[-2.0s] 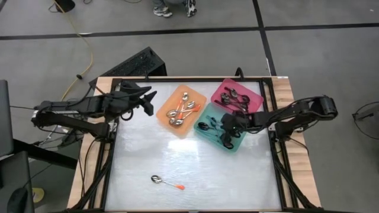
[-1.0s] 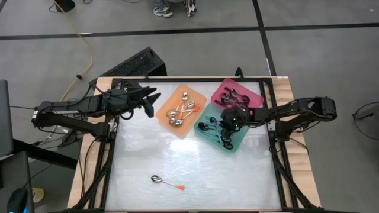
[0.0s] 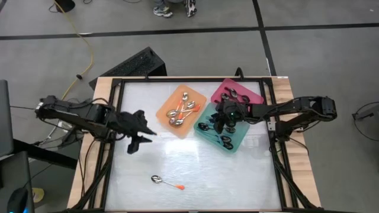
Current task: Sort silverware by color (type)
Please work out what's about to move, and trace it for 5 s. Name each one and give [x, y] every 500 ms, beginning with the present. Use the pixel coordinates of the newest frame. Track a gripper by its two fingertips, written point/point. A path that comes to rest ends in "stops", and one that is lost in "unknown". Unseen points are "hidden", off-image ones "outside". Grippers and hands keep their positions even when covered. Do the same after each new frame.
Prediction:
orange-handled metal spoon: [168, 182] [168, 182] [168, 182] [168, 182] [168, 182] [168, 182] [168, 182] [168, 182] [168, 181] [167, 178] [165, 159]
robot's left gripper: [153, 134]/[152, 139] [149, 151]/[147, 157] [146, 159]/[144, 165] [145, 164]/[142, 170] [155, 172]/[154, 178] [168, 179]/[166, 185] [167, 178]/[165, 184] [168, 181]/[166, 186] [166, 182]/[166, 183] [166, 178]/[166, 178] [167, 162]/[167, 162]
robot's right gripper: [209, 120]/[211, 117] [199, 117]/[201, 114] [199, 123]/[200, 120] [199, 122]/[200, 120] [199, 128]/[201, 125] [201, 130]/[202, 127] [200, 131]/[202, 128] [200, 131]/[202, 128] [201, 131]/[202, 128] [200, 131]/[202, 128] [198, 130]/[198, 127]

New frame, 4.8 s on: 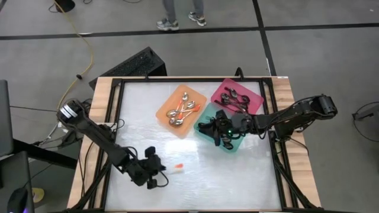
orange-handled metal spoon: [166, 170] [163, 144] [160, 135] [162, 134] [165, 133] [168, 132] [170, 132] [171, 132] [173, 128] [178, 117] [183, 110]
robot's left gripper: [166, 169]/[166, 169] [163, 145]/[163, 145] [161, 136]/[161, 136] [164, 136]/[164, 136] [167, 134]/[167, 134] [168, 134]/[168, 134] [171, 134]/[171, 134] [171, 134]/[171, 135] [172, 133]/[172, 133] [164, 127]/[164, 132] [157, 126]/[156, 131]
robot's right gripper: [199, 131]/[200, 128] [198, 128]/[198, 124] [185, 125]/[187, 116] [170, 128]/[171, 117] [170, 130]/[170, 118] [170, 134]/[170, 121] [170, 135]/[170, 122] [170, 132]/[170, 124] [170, 130]/[170, 129] [171, 120]/[171, 119] [181, 106]/[181, 105]

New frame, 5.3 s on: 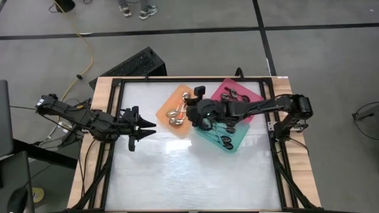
robot's left gripper: [156, 126]/[156, 131] [156, 126]/[156, 130] [155, 126]/[156, 131] [155, 127]/[155, 131] [154, 125]/[155, 130] [154, 125]/[154, 130] [154, 124]/[155, 129] [154, 118]/[155, 122] [155, 119]/[156, 125] [124, 101]/[123, 106] [127, 104]/[125, 109]
robot's right gripper: [185, 102]/[185, 101] [181, 111]/[180, 110] [179, 113]/[179, 112] [183, 110]/[183, 109] [184, 113]/[184, 113] [183, 116]/[181, 114] [178, 113]/[177, 110] [179, 106]/[178, 103] [192, 115]/[192, 112] [206, 119]/[205, 116] [228, 113]/[226, 109]

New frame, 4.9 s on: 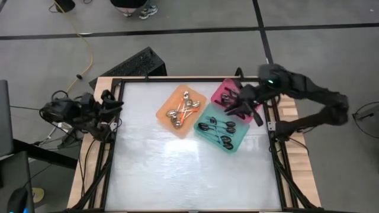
robot's left gripper: [125, 104]/[123, 108] [128, 103]/[128, 107] [138, 111]/[138, 116] [145, 120]/[145, 124] [147, 121]/[146, 124] [148, 131]/[147, 135] [147, 144]/[144, 148] [143, 147]/[140, 151] stops
robot's right gripper: [225, 115]/[224, 111] [249, 111]/[248, 108] [252, 117]/[251, 115] [244, 125]/[243, 122] [238, 128]/[237, 126] stops

